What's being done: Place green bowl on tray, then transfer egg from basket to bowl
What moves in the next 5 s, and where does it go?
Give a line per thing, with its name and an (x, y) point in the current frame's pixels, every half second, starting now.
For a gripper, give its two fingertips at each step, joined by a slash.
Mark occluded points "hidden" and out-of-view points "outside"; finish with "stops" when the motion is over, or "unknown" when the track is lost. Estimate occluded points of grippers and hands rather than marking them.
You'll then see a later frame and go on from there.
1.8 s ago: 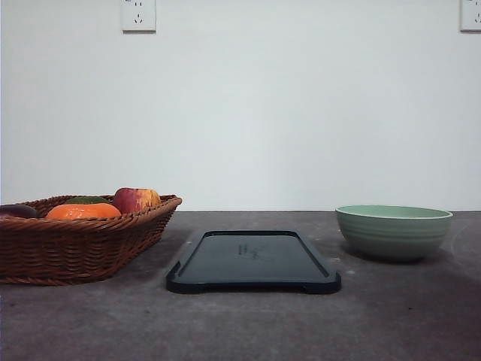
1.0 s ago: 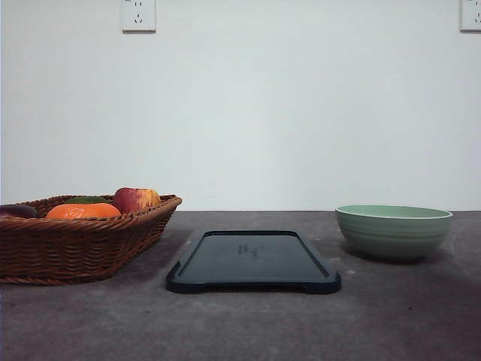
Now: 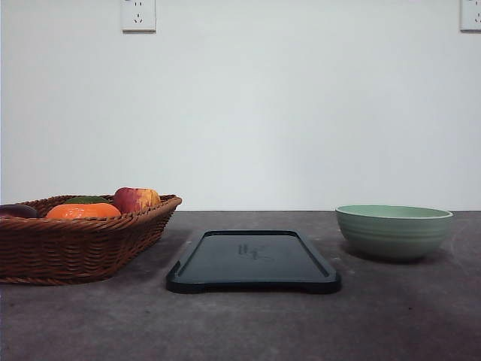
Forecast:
green bowl: (394, 233) (394, 233) (394, 233) (394, 233) (394, 233) (394, 233) (394, 233) (382, 222) (317, 177) (256, 193) (237, 230)
robot's left gripper: outside outside (7, 94)/(15, 91) outside/(28, 86) outside/(28, 86) outside/(30, 82) stops
robot's right gripper: outside outside (473, 125)/(476, 126) (458, 116)/outside (433, 119)/(465, 128) (427, 190)/(457, 197) (447, 224)/(447, 224) (432, 214)/(432, 214) (352, 152)/(352, 152) (292, 170)/(292, 170) (273, 212)/(281, 215)

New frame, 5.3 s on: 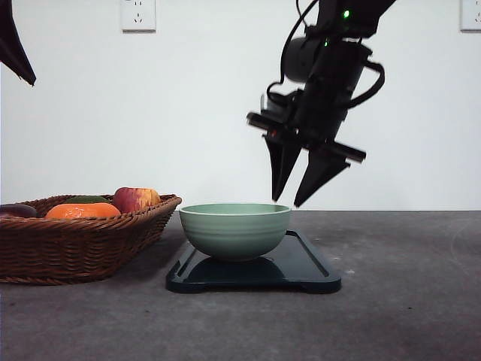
brown egg: hidden hidden hidden hidden hidden hidden hidden hidden hidden (79, 199) (91, 166)
robot's left gripper: outside/(30, 82) outside/(31, 82) outside/(25, 90) outside/(30, 96) (65, 163)/(99, 154) (84, 210)/(117, 206) (83, 229)/(116, 226) (81, 239)/(115, 236) (87, 242)/(106, 240) (85, 238)/(103, 237) (87, 171)/(106, 169)
robot's right gripper: (270, 205)/(285, 209) (287, 148)/(301, 152) (379, 155)/(395, 159) (417, 143)/(432, 145) stops

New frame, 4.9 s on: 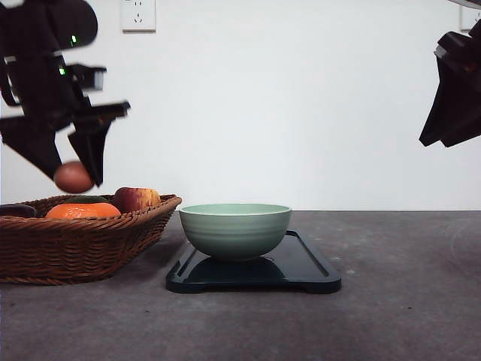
brown egg: (74, 178) (160, 119) (225, 159) (234, 208) hidden hidden hidden hidden hidden hidden hidden
robot's left gripper: (80, 187)/(98, 185) (174, 129)/(190, 123) (233, 169)/(251, 166) (241, 227)/(259, 226) (238, 240)/(264, 239) (237, 201)/(264, 198) (199, 159)/(224, 155) (69, 166)/(98, 161) outside/(13, 141) outside outside
robot's right gripper: (418, 144)/(433, 146) (417, 142)/(432, 143) (415, 141)/(430, 143) (413, 141)/(428, 143) (413, 141)/(428, 143) (413, 141)/(428, 143) (413, 141)/(428, 143) (413, 141)/(428, 143) (413, 142)/(428, 145) (420, 146)/(421, 146) (411, 136)/(412, 136)

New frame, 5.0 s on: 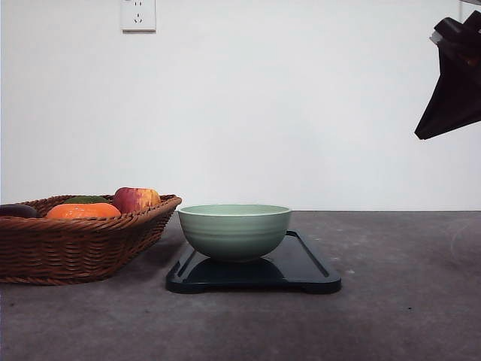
robot's right gripper: (411, 136)/(412, 136) (405, 128)/(406, 128) (405, 128)/(406, 128) (405, 127)/(406, 127) (409, 124)/(410, 125) outside outside outside stops

